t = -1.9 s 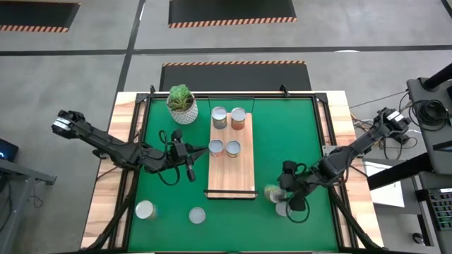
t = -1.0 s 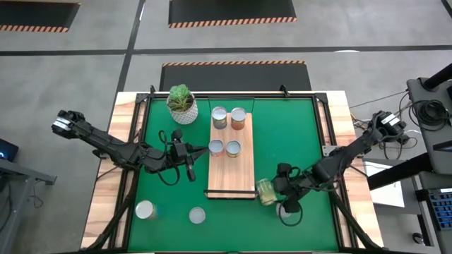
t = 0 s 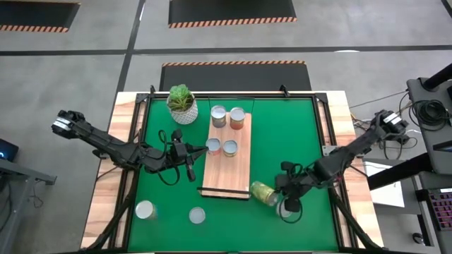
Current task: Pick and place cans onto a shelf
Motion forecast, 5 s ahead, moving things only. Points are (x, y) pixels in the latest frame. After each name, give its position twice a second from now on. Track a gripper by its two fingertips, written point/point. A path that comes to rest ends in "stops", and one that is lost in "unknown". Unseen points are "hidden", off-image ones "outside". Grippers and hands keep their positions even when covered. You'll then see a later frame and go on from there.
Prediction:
yellow-green can: (264, 193) (295, 192) (296, 189) (296, 189) (296, 189) (296, 189) (296, 189) (296, 189) (295, 188) (292, 187) (290, 187)
robot's left gripper: (208, 147)/(208, 147) (208, 147)/(208, 147) (208, 157)/(208, 157) (194, 188)/(194, 188) (199, 193)/(199, 193) (203, 192)/(203, 192) (204, 189)/(204, 189) (204, 188)/(204, 188) (205, 184)/(205, 184) (208, 178)/(208, 178) (202, 174)/(202, 174)
robot's right gripper: (275, 192)/(275, 191) (279, 179)/(279, 179) (290, 182)/(290, 182) (302, 187)/(302, 187) (301, 186)/(301, 186) (304, 190)/(304, 189) (302, 194)/(303, 183) (301, 200)/(302, 182) (299, 196)/(300, 183) (297, 188)/(299, 178) (296, 195)/(298, 179)

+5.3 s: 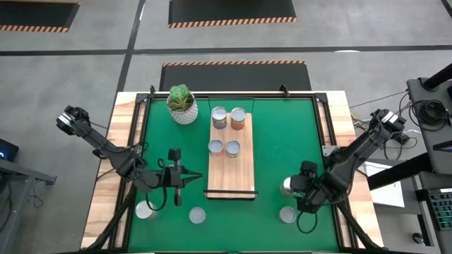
yellow-green can: (289, 186) (288, 186) (284, 182) (275, 171) (249, 170) (236, 172) (234, 175) (231, 179) (230, 179) (228, 178) (222, 178)
robot's left gripper: (202, 174)/(202, 174) (203, 174)/(203, 174) (202, 173)/(202, 173) (198, 162)/(198, 162) (194, 157)/(194, 157) (193, 157)/(193, 157) (195, 164)/(195, 164) (213, 169)/(213, 169) (228, 173)/(228, 173) (227, 174)/(227, 174) (217, 172)/(217, 172)
robot's right gripper: (295, 197)/(296, 180) (290, 195)/(292, 180) (289, 191)/(291, 178) (279, 173)/(282, 159) (249, 172)/(249, 158) (236, 184)/(235, 169) (241, 182)/(239, 166) (249, 178)/(248, 159) stops

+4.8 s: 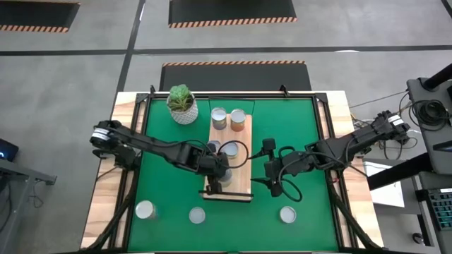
yellow-green can: (225, 177) (218, 180) (215, 181) stops
blue can: (147, 210) (147, 210) (147, 210) (147, 210) (147, 210) (147, 210) (147, 210) (147, 210) (147, 210) (174, 188) (203, 172)
robot's left gripper: (221, 172)/(221, 172) (213, 174)/(213, 174) (213, 177)/(213, 177) (211, 169)/(211, 169) (162, 201)/(162, 201) (146, 210)/(147, 210) (137, 207)/(152, 211) (136, 207)/(154, 212) (139, 208)/(153, 213) (165, 183)/(177, 193) (189, 155)/(198, 171)

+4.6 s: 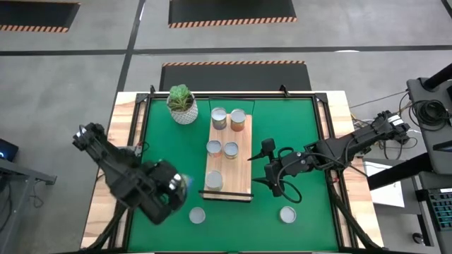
blue can: (181, 182) (211, 168) (232, 157) hidden hidden hidden hidden hidden (235, 182) stops
robot's left gripper: (171, 175)/(183, 187) (203, 153)/(210, 171) (231, 152)/(229, 170) (241, 159)/(239, 175) (241, 165)/(239, 181) (239, 168)/(238, 185) (239, 171)/(238, 187) (242, 169)/(240, 189) (235, 180)/(229, 203) (215, 169)/(213, 193) (188, 139)/(194, 161)
robot's right gripper: (252, 179)/(248, 161) (252, 179)/(248, 161) (268, 175)/(264, 156) (276, 170)/(272, 151) (276, 170)/(272, 151) (276, 170)/(272, 151) (276, 170)/(272, 151) (276, 170)/(272, 151) (274, 171)/(270, 152) (258, 169)/(257, 150) (240, 167)/(241, 155)

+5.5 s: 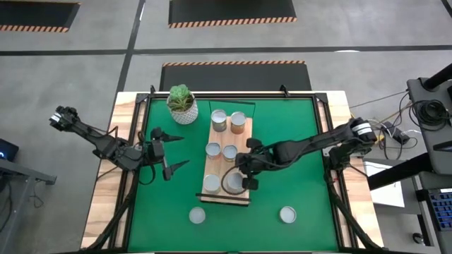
robot's left gripper: (184, 138)/(189, 159) (188, 140)/(193, 161) (191, 143)/(196, 164) (192, 143)/(197, 164) (192, 143)/(197, 164) (192, 143)/(197, 164) (192, 143)/(197, 164) (192, 143)/(197, 164) (190, 144)/(195, 161) (189, 170)/(190, 176) (186, 202)/(189, 206)
robot's right gripper: (240, 165)/(240, 164) (236, 174)/(236, 174) (237, 173)/(237, 172) (250, 173)/(250, 173) (245, 179)/(245, 179) (242, 183)/(242, 182) (244, 181)/(244, 181) (245, 167)/(245, 167) (235, 141)/(235, 141) (248, 147)/(248, 147) (261, 166)/(261, 166)

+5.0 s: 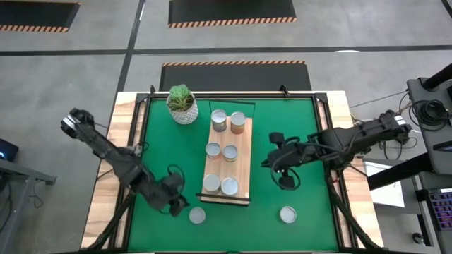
short silver can: (287, 214) (287, 214) (287, 214) (287, 214) (287, 214) (287, 214) (286, 216) (284, 218) (277, 220) (272, 222) (271, 221)
robot's left gripper: (186, 202)/(189, 206) (186, 224)/(188, 229) (191, 225)/(191, 225) (191, 216)/(191, 216) (191, 200)/(191, 200) (197, 188)/(197, 188) (198, 182)/(198, 182) stops
robot's right gripper: (261, 166)/(261, 166) (260, 171)/(260, 171) (268, 178)/(268, 178) (282, 199)/(282, 199) (293, 216)/(293, 213) (289, 220)/(289, 204) (289, 224)/(290, 207) (289, 227)/(290, 211) (284, 223)/(285, 207) (277, 233)/(277, 216) (272, 230)/(272, 213)

